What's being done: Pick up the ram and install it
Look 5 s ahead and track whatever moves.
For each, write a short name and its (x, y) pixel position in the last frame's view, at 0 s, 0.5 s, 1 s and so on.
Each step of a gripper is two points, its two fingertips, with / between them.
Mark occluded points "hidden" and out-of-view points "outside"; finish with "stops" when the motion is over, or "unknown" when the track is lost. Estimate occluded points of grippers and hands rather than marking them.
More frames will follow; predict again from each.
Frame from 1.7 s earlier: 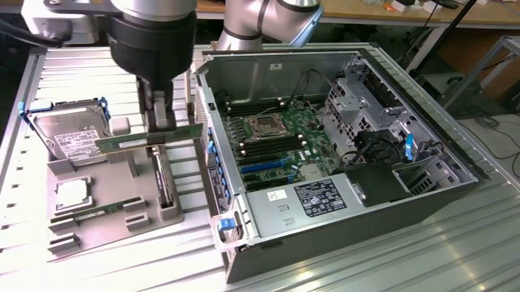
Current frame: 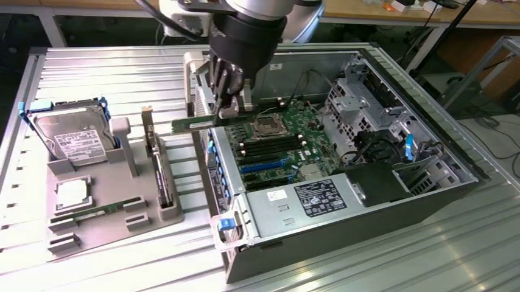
green RAM stick: (218, 120) (237, 118) (255, 115) (271, 113) (281, 112) (291, 112) (301, 111) (307, 110) (307, 109) (306, 108) (304, 106)
gripper: (219, 120)/(220, 123) (239, 114)/(240, 116) (254, 114)/(255, 117) (268, 116)/(269, 118) (283, 118)/(284, 120) (291, 116)/(292, 118) (299, 111)/(300, 113) (299, 111)/(300, 113) (299, 109)/(300, 111) (302, 109)/(303, 111) (298, 106)/(299, 108)

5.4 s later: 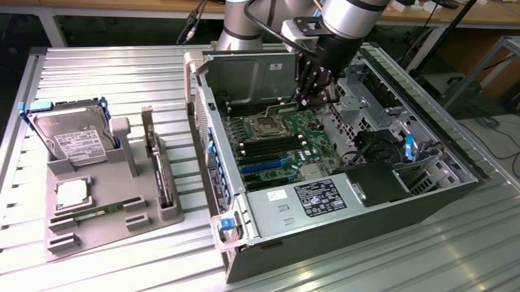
green RAM stick: (304, 106) (303, 107) (300, 110) (295, 114) (289, 122) (285, 127) (279, 131) (275, 131) (275, 134) (275, 138) (276, 140)
gripper: (298, 106)/(299, 108) (298, 106)/(299, 108) (295, 109)/(296, 111) (291, 114)/(292, 116) (288, 122)/(288, 124) (288, 128)/(289, 130) (279, 132)/(279, 134) (276, 132)/(277, 133) (275, 134)/(276, 136) (276, 137)/(277, 138) (277, 139)/(278, 140)

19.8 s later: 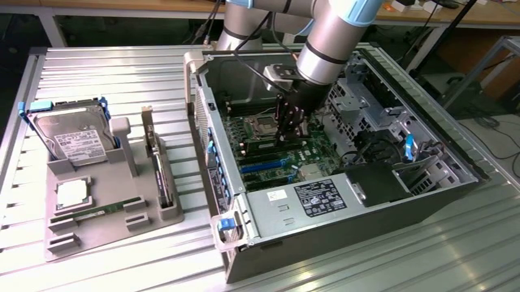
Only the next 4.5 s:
gripper: (277, 143)/(278, 145) (277, 143)/(278, 145) (278, 144)/(279, 145) (279, 144)/(279, 145) (279, 144)/(279, 146) (278, 145)/(279, 146) (278, 145)/(279, 147) (280, 139)/(282, 143) (289, 136)/(289, 136) (297, 135)/(297, 135)

